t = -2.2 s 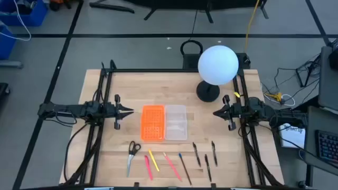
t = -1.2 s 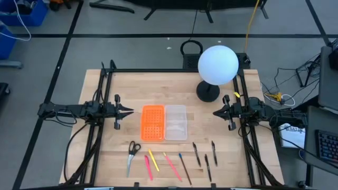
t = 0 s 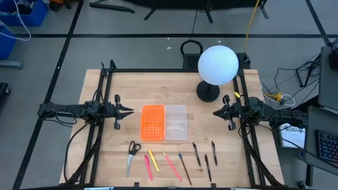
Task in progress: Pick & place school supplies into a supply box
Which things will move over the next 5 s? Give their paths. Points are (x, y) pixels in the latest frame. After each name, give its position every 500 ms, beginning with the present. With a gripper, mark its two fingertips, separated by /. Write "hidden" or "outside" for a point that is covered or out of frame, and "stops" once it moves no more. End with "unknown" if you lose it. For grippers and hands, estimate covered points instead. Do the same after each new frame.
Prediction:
robot's left gripper: (134, 110)/(134, 112) (134, 110)/(134, 112) (134, 110)/(134, 112) (134, 110)/(134, 112) (133, 108)/(133, 110) (138, 113)/(138, 113) (134, 133)/(135, 133) (125, 138)/(132, 141) (129, 145)/(138, 148) stops

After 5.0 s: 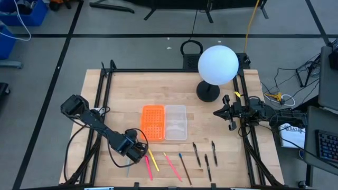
black-handled scissors: (133, 155) (132, 155) (148, 145) (163, 134) (176, 123) (175, 117) (174, 118) (174, 120) stops
robot's left gripper: (131, 146)/(138, 147) (134, 145)/(136, 145) (135, 143)/(137, 143) (163, 123)/(165, 124) (180, 114)/(182, 114) (176, 109)/(178, 110) (175, 108)/(177, 109) (175, 112)/(177, 113) (174, 114)/(179, 115) (179, 110)/(187, 113) (170, 95)/(170, 95)

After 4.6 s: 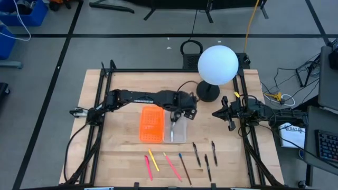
robot's left gripper: (180, 107)/(188, 111) (170, 99)/(170, 100) (159, 105)/(159, 105) (144, 112)/(144, 112) (142, 119)/(142, 119) (136, 118)/(136, 118) (136, 115)/(135, 116) (135, 110)/(135, 112) stops
robot's right gripper: (212, 115)/(212, 115) (211, 116)/(211, 116) (211, 118)/(211, 118) (211, 118)/(211, 118) (212, 117)/(212, 117) (212, 116)/(212, 116) (206, 116)/(206, 116) (201, 148)/(201, 148) (211, 154)/(211, 154) (214, 154)/(218, 152) (212, 155)/(218, 153)

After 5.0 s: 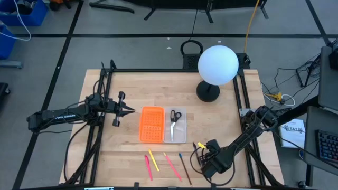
robot's left gripper: (135, 110)/(135, 112) (135, 111)/(135, 112) (135, 110)/(135, 112) (135, 110)/(135, 111) (135, 109)/(134, 111) (135, 109)/(134, 111) (135, 109)/(134, 111) (135, 110)/(135, 111) (135, 109)/(134, 111) (134, 109)/(134, 111) (135, 102)/(135, 104)
robot's right gripper: (212, 155)/(218, 153) (216, 153)/(220, 152) (217, 153)/(217, 153) (201, 138)/(201, 138) (179, 122)/(179, 122) (175, 125)/(175, 124) (175, 122)/(176, 122) (175, 122)/(177, 122) (180, 112)/(181, 111) (198, 103)/(198, 103) (205, 103)/(205, 103)

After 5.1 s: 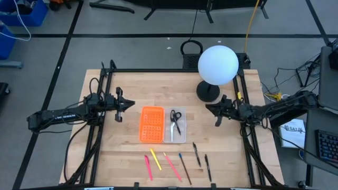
robot's left gripper: (135, 102)/(135, 103) (136, 104)/(136, 105) (137, 110)/(136, 111) (134, 106)/(134, 106) (150, 131)/(150, 131) (148, 160)/(148, 160) (151, 172)/(155, 172) (148, 172)/(155, 172) (147, 170)/(151, 171) (149, 172)/(150, 172) (151, 170)/(152, 170)
robot's right gripper: (206, 104)/(206, 104) (206, 105)/(206, 105) (206, 113)/(206, 113) (212, 114)/(212, 114) (212, 117)/(212, 117) (212, 117)/(212, 117) stops

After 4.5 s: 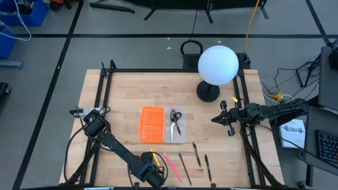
robot's left gripper: (149, 172)/(150, 172) (151, 170)/(152, 170) (167, 150)/(168, 150) (173, 126)/(173, 126) (169, 127)/(170, 127) (169, 127)/(170, 128) (172, 126)/(177, 128) (160, 99)/(164, 102) (154, 99)/(155, 99) (141, 91)/(141, 91) (133, 104)/(133, 104)

